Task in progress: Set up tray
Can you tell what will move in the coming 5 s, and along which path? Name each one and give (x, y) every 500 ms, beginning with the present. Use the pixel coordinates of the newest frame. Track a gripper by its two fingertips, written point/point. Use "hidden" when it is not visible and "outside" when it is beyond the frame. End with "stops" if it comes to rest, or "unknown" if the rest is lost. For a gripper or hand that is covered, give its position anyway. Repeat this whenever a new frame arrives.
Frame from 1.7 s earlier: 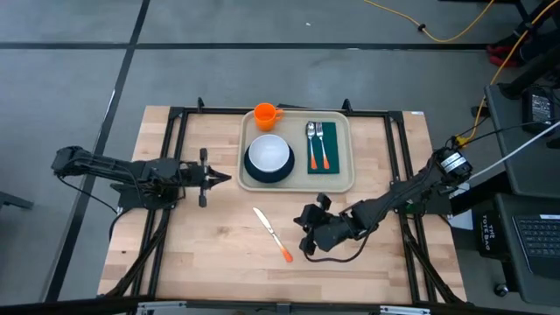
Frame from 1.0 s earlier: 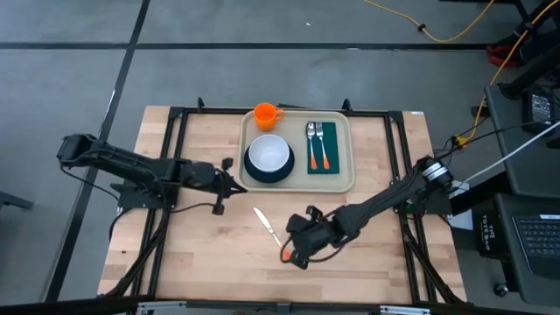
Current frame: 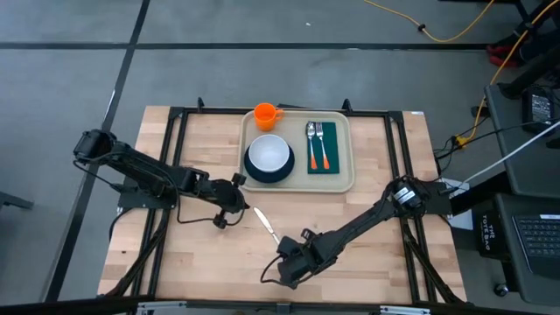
knife with orange handle: (272, 234) (272, 234) (272, 234) (272, 235) (271, 238) (263, 249) stops
robot's left gripper: (249, 208)/(249, 208) (248, 208)/(248, 208) (248, 208)/(248, 208) (248, 208)/(248, 208) (248, 208)/(248, 208) (248, 207)/(248, 208) (248, 209)/(246, 214) (241, 220)/(237, 232) (239, 237)/(235, 249) stops

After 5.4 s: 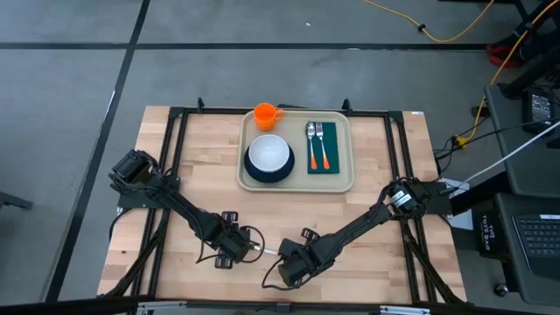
robot's right gripper: (293, 257)/(293, 257) (293, 257)/(293, 257) (294, 257)/(294, 257) (294, 257)/(294, 257) (293, 258)/(294, 257) (291, 256)/(292, 253) (283, 254)/(284, 251) (274, 258)/(274, 255) (269, 255)/(270, 246) (264, 259)/(266, 246) (264, 252)/(266, 240)

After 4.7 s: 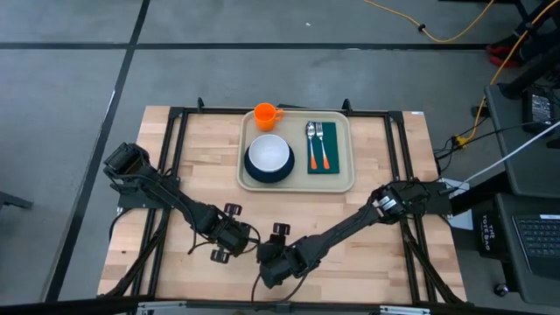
knife with orange handle: (263, 244) (263, 244) (263, 244) (263, 244) (263, 244) (263, 244) (263, 244) (263, 245) (262, 243) (270, 234) (287, 223)
robot's left gripper: (236, 234)/(235, 238) (236, 235)/(235, 239) (237, 235)/(235, 239) (237, 235)/(235, 239) (236, 236)/(235, 239) (236, 236)/(235, 240) (235, 239)/(234, 242) (234, 240)/(232, 246) (232, 231)/(229, 238) (230, 228)/(228, 232) (229, 220)/(228, 223)
robot's right gripper: (264, 255)/(266, 242) (267, 250)/(269, 238) (263, 249)/(266, 237) (265, 252)/(267, 243) (264, 249)/(265, 242) (265, 246)/(266, 244) (265, 249)/(266, 247) (268, 252)/(268, 249) (268, 248)/(268, 246) (274, 237)/(274, 234) (286, 225)/(286, 223)

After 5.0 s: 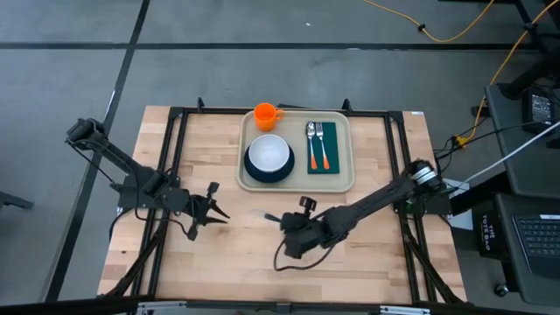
knife with orange handle: (287, 223) (306, 194) (320, 166) (333, 148) (337, 140) (335, 139) (334, 138) (334, 141) (333, 144) stops
robot's left gripper: (229, 220)/(228, 223) (238, 202)/(237, 205) (241, 187)/(241, 191) (242, 184)/(242, 188) (242, 184)/(241, 188) (242, 190)/(241, 194) (243, 188)/(242, 191) (244, 181)/(243, 184) stops
robot's right gripper: (286, 225)/(286, 223) (308, 200)/(309, 198) (320, 167)/(322, 166) (328, 152)/(331, 152) (336, 142)/(338, 141) (334, 139)/(336, 139) (334, 140)/(336, 140) (333, 144)/(336, 144) (331, 150)/(333, 150) stops

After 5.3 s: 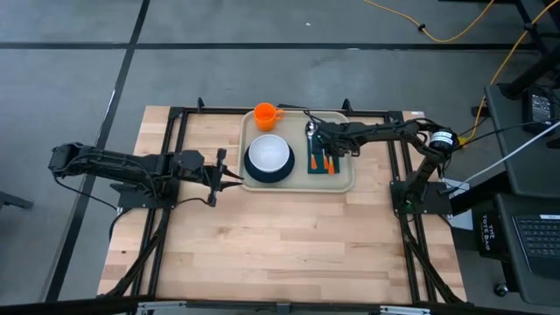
robot's left gripper: (244, 180)/(243, 183) (244, 180)/(243, 183) (244, 180)/(243, 183) (244, 180)/(243, 183) (246, 177)/(245, 181) (238, 173)/(238, 173) (223, 163)/(223, 163) (221, 161)/(221, 161) (221, 159)/(221, 159) stops
robot's right gripper: (329, 152)/(331, 152) (329, 150)/(331, 150) (328, 149)/(332, 149) (325, 145)/(330, 144) (327, 134)/(327, 134) (329, 150)/(329, 150) (331, 155)/(331, 154) (328, 158)/(328, 158) (347, 160)/(348, 159) (349, 170)/(349, 170) (348, 171)/(349, 170)

